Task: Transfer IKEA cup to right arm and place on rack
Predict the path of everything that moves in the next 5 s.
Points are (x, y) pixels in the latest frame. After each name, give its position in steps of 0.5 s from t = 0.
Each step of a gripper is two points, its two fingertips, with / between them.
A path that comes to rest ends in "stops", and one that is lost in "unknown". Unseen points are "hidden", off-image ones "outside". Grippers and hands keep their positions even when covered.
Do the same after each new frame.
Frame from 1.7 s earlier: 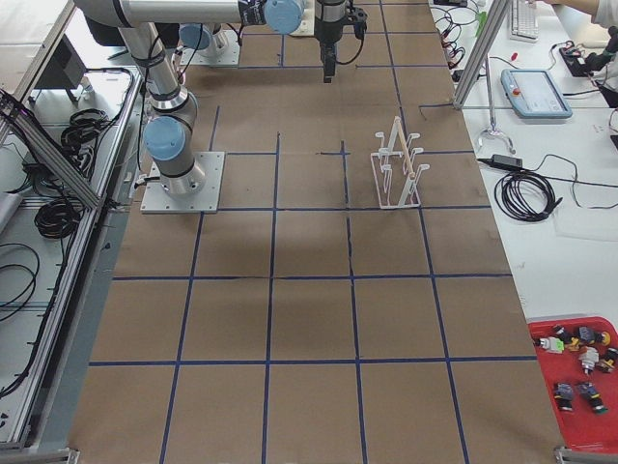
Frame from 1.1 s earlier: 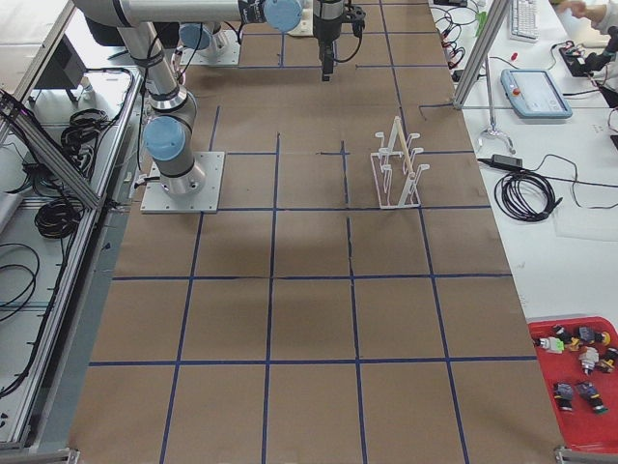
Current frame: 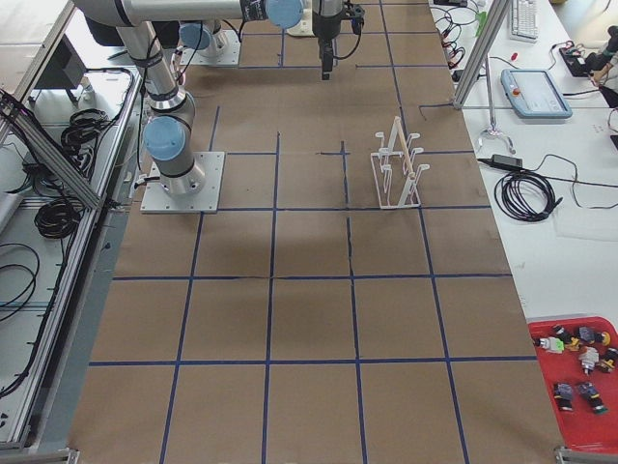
robot's left gripper: outside outside outside outside (326, 6)/(326, 17) (325, 18)/(325, 29) (325, 19)/(325, 30) (323, 23)/(323, 26) (325, 11)/(325, 11) outside outside
robot's right gripper: (324, 60)/(326, 79) (325, 60)/(327, 79) (325, 60)/(328, 79) (326, 58)/(329, 77) (326, 58)/(329, 77) (326, 59)/(329, 78) (326, 60)/(328, 79) (326, 60)/(328, 79) (325, 60)/(328, 79) (327, 58)/(330, 77) (342, 43)/(344, 66)

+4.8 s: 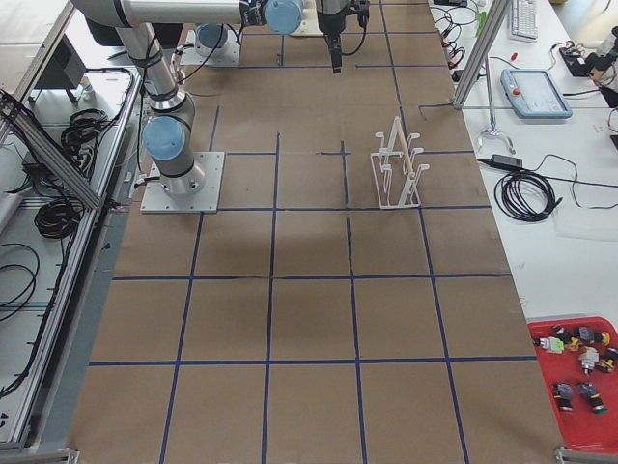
light blue cup: hidden hidden hidden (373, 12) (361, 24) (357, 30) (356, 34) (356, 35) stops
robot's left gripper: outside outside outside (366, 16)/(365, 17) (352, 28)/(352, 29) (350, 33)/(350, 33) (349, 37)/(349, 37) (347, 41)/(346, 41) stops
robot's right gripper: (336, 51)/(339, 72) (354, 24)/(353, 50) (362, 6)/(360, 36) (356, 0)/(350, 32) (350, 19)/(340, 46) (350, 33)/(339, 57) (357, 30)/(346, 54) (366, 31)/(355, 55) (367, 35)/(355, 58) stops

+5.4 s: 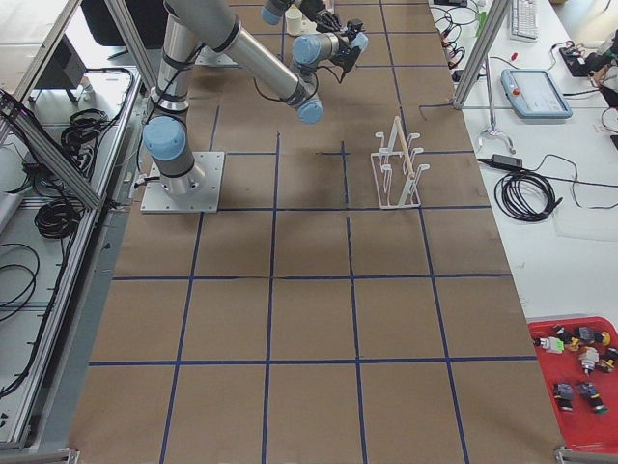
light blue cup: (354, 39) (354, 39) (354, 39) (354, 39) (354, 39) (354, 39) (362, 41) (374, 44) (390, 56) (403, 73) (411, 89)
robot's left gripper: (346, 41)/(346, 41) (346, 41)/(346, 41) (346, 41)/(346, 41) (346, 41)/(346, 41) (347, 39)/(346, 39) (352, 32)/(344, 36) (348, 20)/(340, 28) (334, 10)/(329, 19) outside/(319, 2) outside outside
robot's right gripper: (364, 32)/(352, 54) (364, 31)/(352, 53) (363, 32)/(352, 54) (363, 33)/(353, 52) (362, 33)/(354, 49) (362, 33)/(353, 49) (366, 32)/(357, 49) (381, 35)/(375, 55) (397, 50)/(397, 71) (410, 66)/(413, 85) (423, 80)/(427, 98)

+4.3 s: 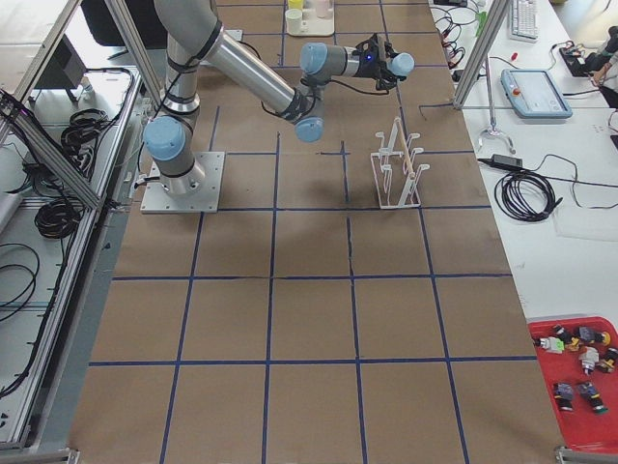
light blue cup: (400, 65) (407, 82) (415, 99) (422, 116) (422, 122) (421, 126) (417, 134) (411, 145) stops
robot's left gripper: outside outside outside outside outside outside outside/(297, 1) (293, 9)/(293, 19) (289, 19)/(289, 30) (291, 20)/(290, 30) (291, 21)/(291, 23)
robot's right gripper: (404, 59)/(406, 79) (417, 74)/(421, 92) (426, 93)/(431, 109) (428, 108)/(432, 124) (429, 112)/(433, 129) (426, 118)/(430, 134) (424, 119)/(427, 136) (421, 117)/(426, 140) (424, 109)/(429, 133) (426, 89)/(432, 113) (416, 56)/(425, 80)

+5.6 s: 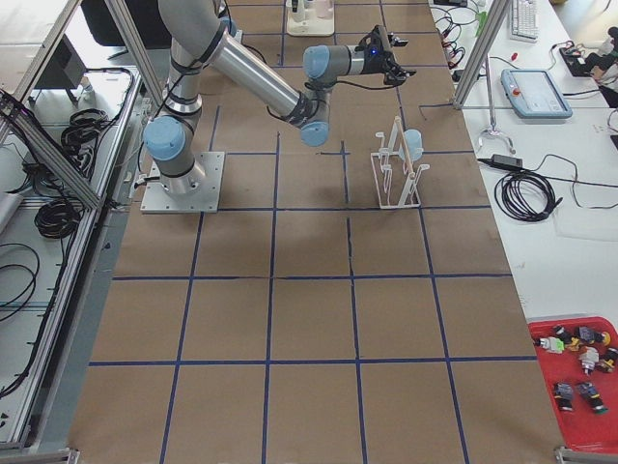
cream white cup: (296, 10) hidden hidden hidden hidden (380, 9) (378, 20) (376, 32) (374, 35) stops
robot's left gripper: outside outside outside outside outside (370, 13)/(370, 13) (366, 27)/(366, 27) (367, 37)/(367, 37) (364, 42)/(364, 42) stops
robot's right gripper: (400, 41)/(406, 69) (395, 30)/(395, 60) (395, 24)/(387, 53) (394, 21)/(384, 48) (389, 28)/(377, 52) (386, 34)/(373, 57) (385, 33)/(372, 56) (382, 29)/(370, 52) (388, 28)/(376, 51) (389, 30)/(376, 53) (386, 33)/(373, 55)

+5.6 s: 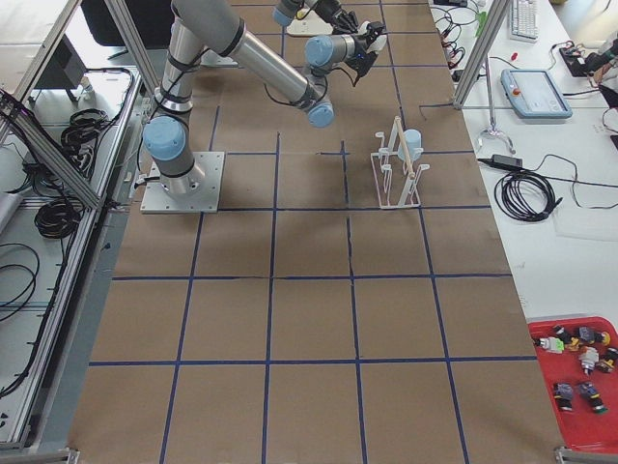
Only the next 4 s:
cream white cup: (373, 36) (373, 36) (373, 36) (373, 36) (373, 36) (373, 36) (373, 36) (374, 37) (383, 43)
robot's left gripper: (364, 42)/(364, 42) (364, 42)/(364, 42) (364, 42)/(364, 42) (364, 41)/(364, 42) (364, 41)/(364, 42) (364, 41)/(364, 42) (368, 35)/(361, 42) (367, 23)/(357, 36) (357, 8)/(350, 19)
robot's right gripper: (385, 34)/(372, 56) (383, 34)/(369, 55) (386, 29)/(372, 51) (385, 29)/(372, 52) (384, 29)/(371, 51) (383, 31)/(374, 48) (383, 30)/(373, 47) (384, 31)/(374, 48) (394, 39)/(385, 56)

